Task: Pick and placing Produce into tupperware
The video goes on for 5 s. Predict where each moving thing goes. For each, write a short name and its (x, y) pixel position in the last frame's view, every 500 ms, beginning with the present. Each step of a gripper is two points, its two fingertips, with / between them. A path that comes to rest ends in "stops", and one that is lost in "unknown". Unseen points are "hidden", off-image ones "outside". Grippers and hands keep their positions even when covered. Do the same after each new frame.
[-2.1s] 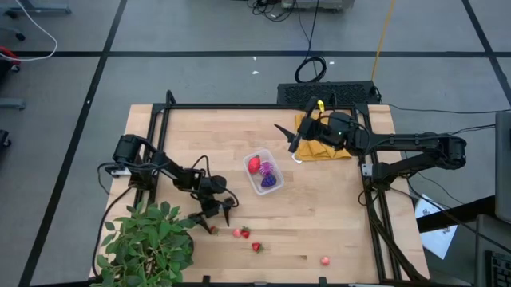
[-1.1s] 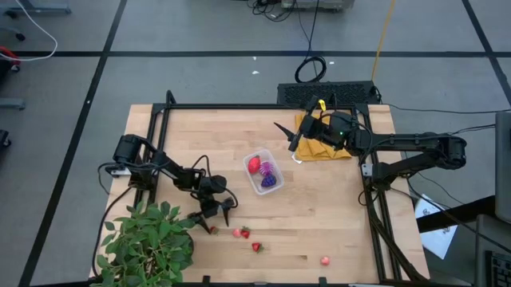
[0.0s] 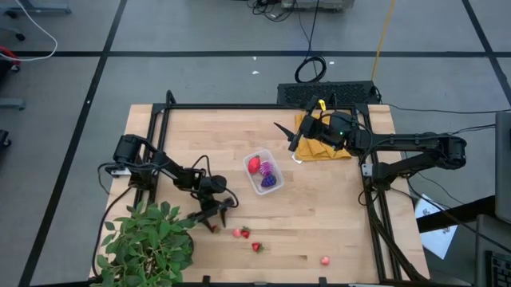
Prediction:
small red strawberry: (216, 230) (217, 229) (222, 222) (235, 203) (249, 184) (257, 174) stops
robot's left gripper: (223, 228)/(211, 233) (219, 229)/(213, 232) (225, 222)/(219, 225) (237, 210)/(232, 214) (250, 188)/(246, 194) (260, 174)/(258, 181) (261, 170)/(260, 176) (258, 167)/(258, 173) stops

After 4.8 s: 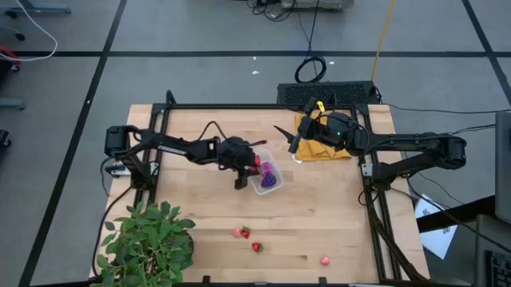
robot's left gripper: (259, 168)/(259, 174) (254, 165)/(254, 171) (256, 165)/(255, 171) (258, 168)/(258, 174) (258, 169)/(257, 175) (258, 169)/(257, 176) (257, 168)/(257, 176) (258, 161)/(258, 174) (252, 164)/(252, 178) (242, 136)/(244, 151) (230, 127)/(231, 139)
robot's right gripper: (275, 123)/(283, 106) (275, 124)/(283, 106) (278, 113)/(288, 96) (279, 111)/(290, 94) (279, 111)/(290, 94) (279, 111)/(290, 95) (279, 111)/(290, 95) (278, 112)/(289, 96) (278, 113)/(289, 96) (280, 109)/(291, 92) (280, 109)/(291, 92)

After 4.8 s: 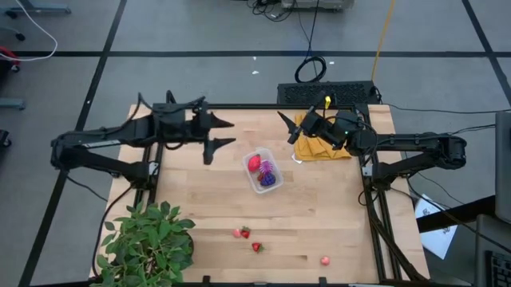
robot's left gripper: (234, 125)/(236, 138) (218, 121)/(219, 134) (214, 127)/(215, 139) stops
robot's right gripper: (279, 109)/(291, 93) (275, 122)/(284, 104) (278, 204)/(273, 183) (271, 240)/(263, 221) (256, 243)/(249, 226) (254, 239)/(248, 223) (254, 238)/(249, 222) (251, 231)/(246, 215) (247, 224)/(243, 208) (244, 238)/(238, 223) (246, 241)/(241, 226)

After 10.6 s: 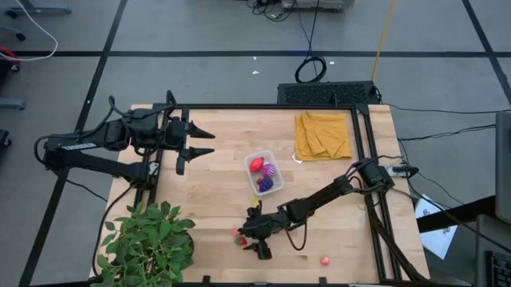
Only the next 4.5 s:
red strawberry with green top: (241, 241) (240, 240) (241, 243) (241, 245) (242, 245) (242, 244) (242, 242) (245, 236) (250, 213) (255, 182)
robot's right gripper: (242, 249)/(240, 235) (241, 246)/(240, 233) (239, 251)/(237, 238) (245, 251)/(243, 238) (246, 251)/(244, 238) (246, 249)/(244, 238) (245, 246)/(244, 239) (247, 244)/(246, 236) (251, 211)/(250, 203) (259, 179)/(260, 172)

